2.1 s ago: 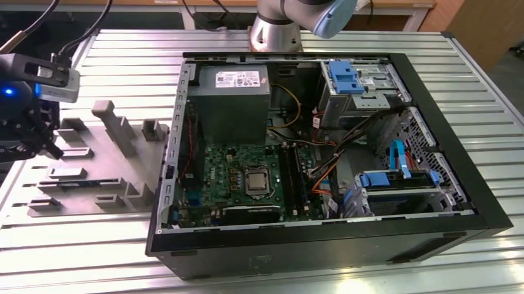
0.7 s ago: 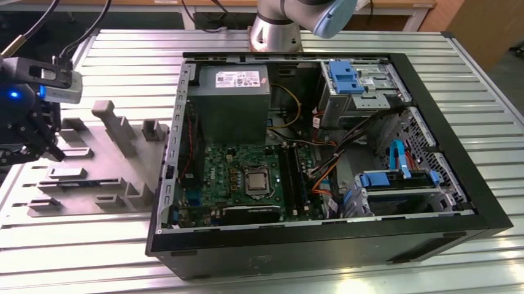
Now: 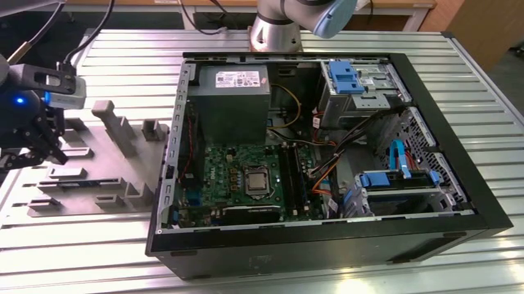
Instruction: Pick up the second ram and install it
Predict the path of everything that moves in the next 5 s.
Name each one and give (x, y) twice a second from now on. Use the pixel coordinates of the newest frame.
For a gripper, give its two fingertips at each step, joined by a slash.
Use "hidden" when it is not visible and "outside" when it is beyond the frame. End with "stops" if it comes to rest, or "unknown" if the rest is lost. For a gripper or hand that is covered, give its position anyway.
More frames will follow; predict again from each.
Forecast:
gripper: (65, 164)/(65, 164) (66, 165)/(66, 166) (70, 167)/(70, 167) (72, 168)/(72, 168) (73, 169)/(73, 169) (73, 170)/(73, 170) (73, 171)/(73, 171) (74, 172)/(74, 172) (75, 173)/(74, 173) stops

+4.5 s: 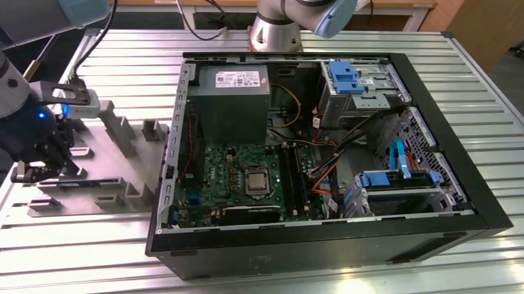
gripper: (75, 175)/(75, 175) (75, 176)/(75, 177) (75, 178)/(75, 178) (75, 178)/(75, 179) (76, 178)/(75, 179) (77, 175)/(74, 182) (78, 176)/(75, 183) (78, 176)/(75, 183) (79, 175)/(75, 185) stops

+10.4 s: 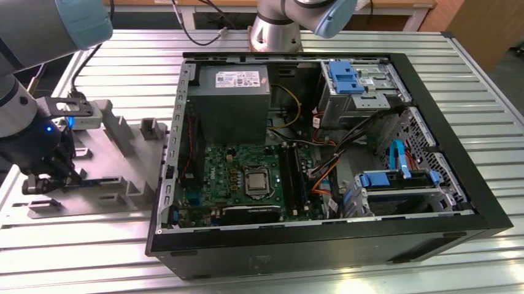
blue RAM stick: (79, 183) (79, 184) (79, 184) (79, 184) (79, 184) (79, 184) (79, 183) (77, 181) (75, 179) (72, 175) (68, 171)
gripper: (78, 184)/(78, 185) (79, 184)/(78, 185) (79, 184)/(78, 185) (79, 184)/(78, 185) (78, 184)/(78, 184) (78, 184)/(78, 184) (78, 184)/(78, 184) (76, 182)/(76, 183) (74, 179)/(73, 180) (70, 176)/(70, 177) (66, 172)/(66, 173)

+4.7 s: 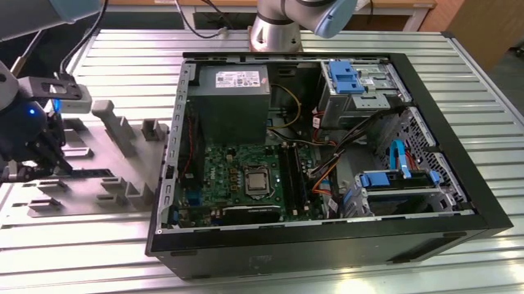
blue RAM stick: (70, 174) (67, 169) (62, 164) (56, 158) (50, 151) (43, 144) (34, 136) (23, 125) (15, 117) (11, 113) (7, 108)
gripper: (69, 174)/(68, 175) (65, 170)/(64, 171) (60, 165)/(59, 166) (54, 159)/(54, 160) (48, 153)/(48, 154) (41, 146)/(41, 147) (32, 137)/(32, 138) (22, 128)/(22, 128) (12, 117)/(12, 118) (3, 109)/(3, 109) outside

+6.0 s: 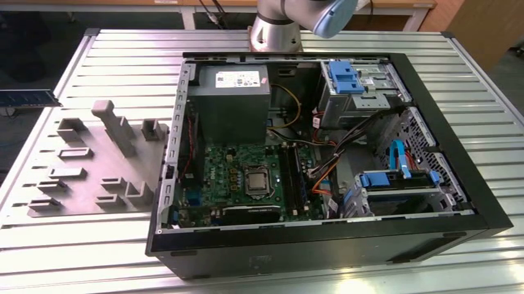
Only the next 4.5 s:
blue RAM stick: (0, 99) (8, 99) (15, 98) (23, 98) (33, 98) (42, 98) (50, 97) (58, 97) (66, 97) (70, 97)
gripper: outside (5, 101)/(4, 102) (15, 101)/(14, 102) (24, 101)/(24, 102) (34, 101)/(34, 101) (43, 100)/(42, 101) (51, 100)/(51, 101) (59, 100)/(59, 101) (67, 100)/(67, 101) (76, 100)/(75, 100)

